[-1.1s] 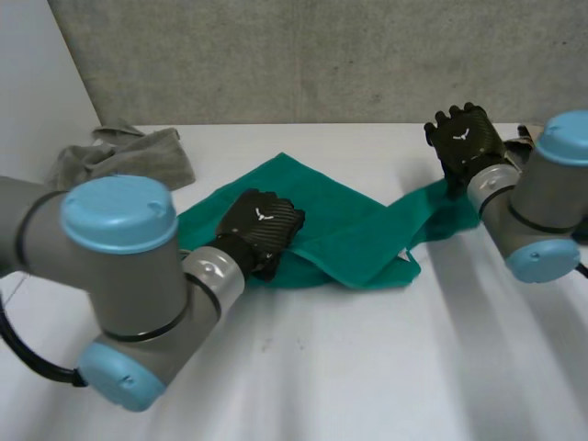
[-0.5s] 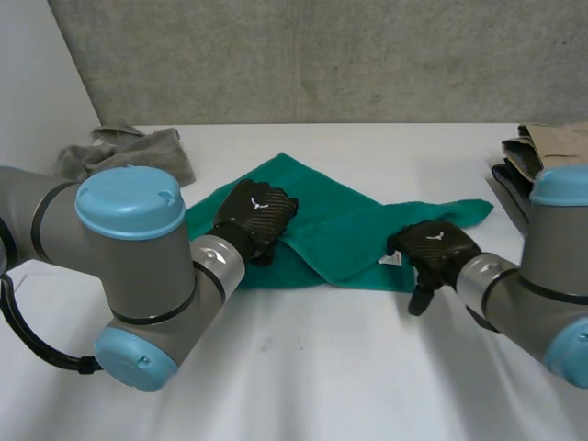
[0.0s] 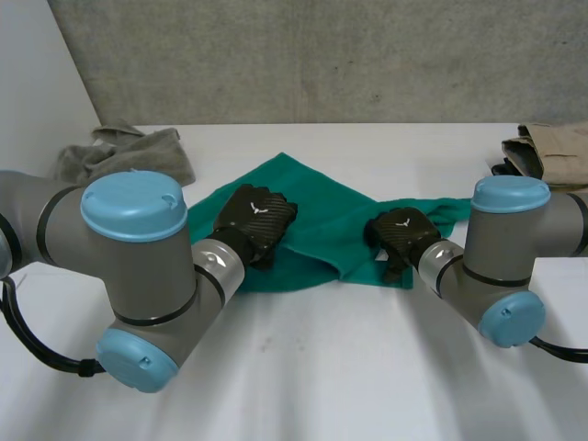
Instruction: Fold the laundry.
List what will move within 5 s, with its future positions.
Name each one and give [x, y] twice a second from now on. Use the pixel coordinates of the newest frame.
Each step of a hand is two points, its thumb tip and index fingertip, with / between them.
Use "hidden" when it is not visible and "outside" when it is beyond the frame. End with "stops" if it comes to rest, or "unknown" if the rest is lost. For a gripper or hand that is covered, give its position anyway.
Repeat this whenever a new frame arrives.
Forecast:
green towel: [311, 231] [302, 232] [304, 235] [306, 238] [305, 238] [301, 233] [316, 226] [324, 164] [322, 66] [290, 214] [314, 274]
left black-gloved robot hand: [264, 266]/[293, 217] [226, 264]/[244, 215] [196, 258]/[217, 217] [166, 253]/[189, 219] [153, 245]/[175, 212] [147, 239]/[165, 208] [100, 223]/[119, 189] [85, 160]/[99, 126] [110, 72]/[115, 41] [121, 250]/[138, 213] [123, 281]/[147, 250]
right black-gloved robot hand: [389, 279]/[370, 243] [404, 256]/[385, 228] [418, 279]/[396, 239] [433, 302]/[408, 250] [427, 309]/[403, 254] [423, 278]/[403, 241] [514, 247]/[479, 209] [546, 173]/[511, 131] [496, 62]/[483, 26] [472, 253]/[443, 219] [520, 297]/[484, 266]

